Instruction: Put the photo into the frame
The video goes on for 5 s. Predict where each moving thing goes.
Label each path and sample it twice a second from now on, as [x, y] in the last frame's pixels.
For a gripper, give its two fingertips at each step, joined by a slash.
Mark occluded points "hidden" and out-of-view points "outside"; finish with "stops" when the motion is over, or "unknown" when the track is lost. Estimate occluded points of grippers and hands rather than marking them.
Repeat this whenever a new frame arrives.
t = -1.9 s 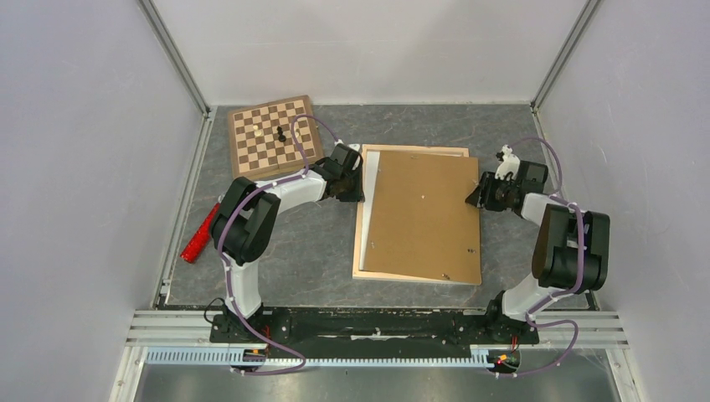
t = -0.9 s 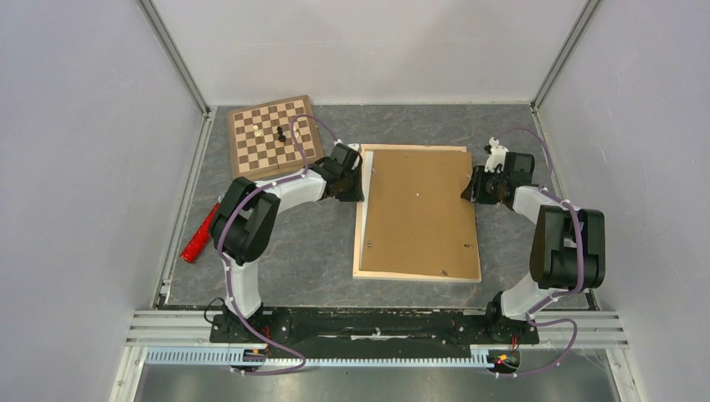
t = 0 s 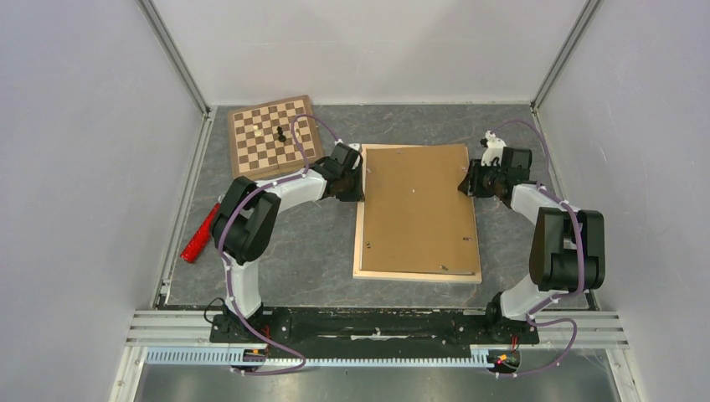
robot's right gripper: [459, 187]/[468, 187] [458, 190]/[467, 190] [455, 193]/[468, 192] [454, 192]/[471, 190] [451, 204]/[469, 192] [456, 248]/[465, 228] [457, 262]/[463, 240] [455, 260]/[462, 238] [456, 200]/[475, 182] [453, 182]/[475, 171] [454, 179]/[476, 169]

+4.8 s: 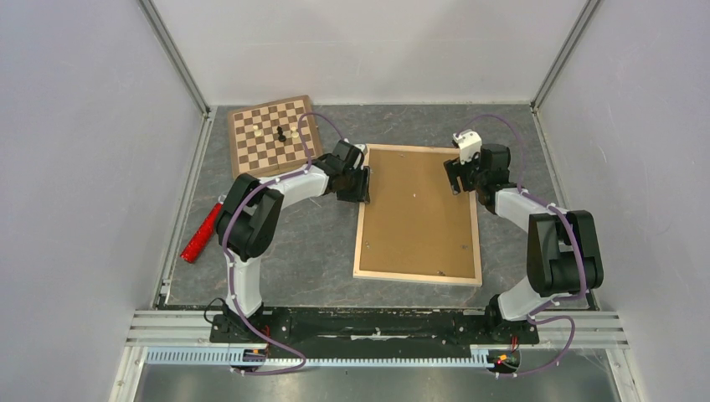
robot's right gripper: [452, 179]/[474, 169] [455, 182]/[477, 172] [437, 189]/[456, 176] [394, 183]/[410, 167] [372, 165]/[386, 151] [373, 165]/[387, 151] [373, 171]/[387, 156] [372, 169]/[385, 154] [371, 170]/[383, 154] [378, 164]/[392, 149] [375, 176]/[388, 161]

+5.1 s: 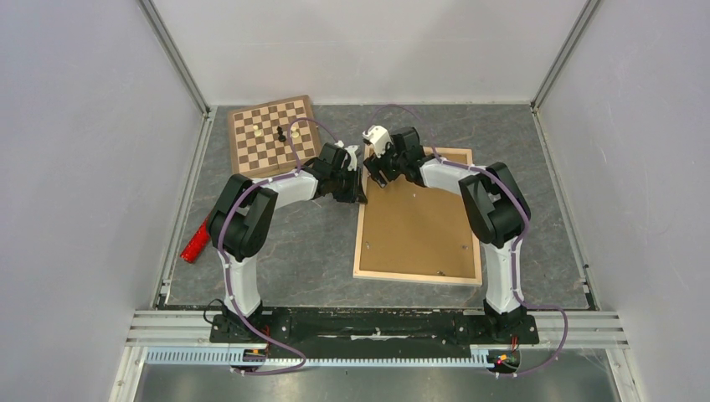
robot's right gripper: [373, 177]/[387, 162] [371, 174]/[384, 159] [370, 173]/[384, 158] [372, 176]/[386, 161] [382, 213]/[394, 196] [371, 243]/[378, 222] [369, 246]/[375, 225] [366, 247]/[372, 226] stops

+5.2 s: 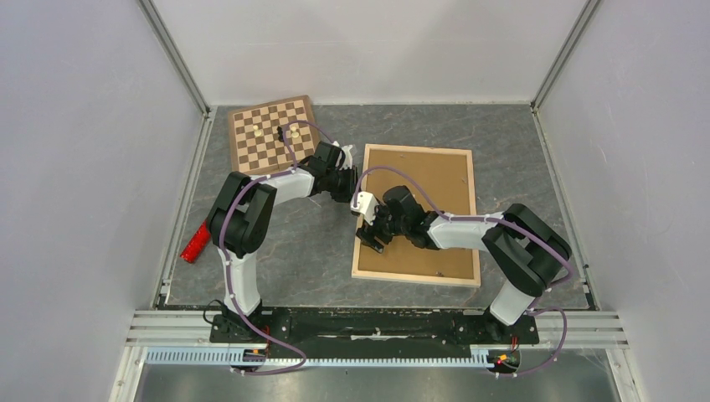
robot's right gripper: [363, 242]/[370, 221] [363, 243]/[371, 223] [366, 234]/[376, 214] [397, 216]/[411, 198] [440, 232]/[453, 212] [455, 245]/[466, 224] [459, 251]/[470, 230] [459, 248]/[470, 228] [461, 245]/[473, 225] stops

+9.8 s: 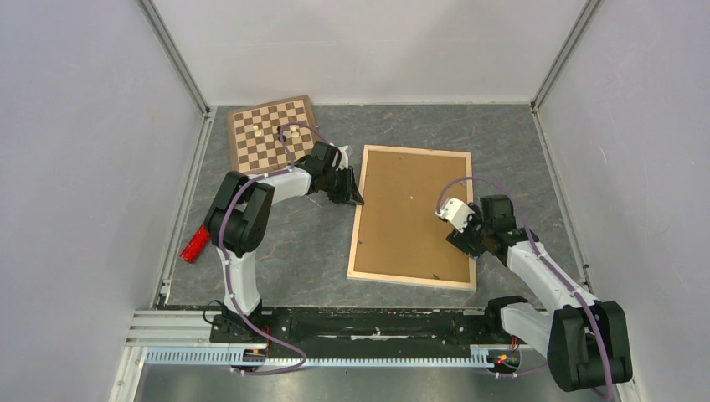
robot's right gripper: [464, 246]/[476, 227] [463, 250]/[473, 229] [462, 242]/[479, 223] [471, 213]/[495, 200] [465, 185]/[487, 175] [462, 187]/[482, 178] [464, 186]/[485, 177] stops

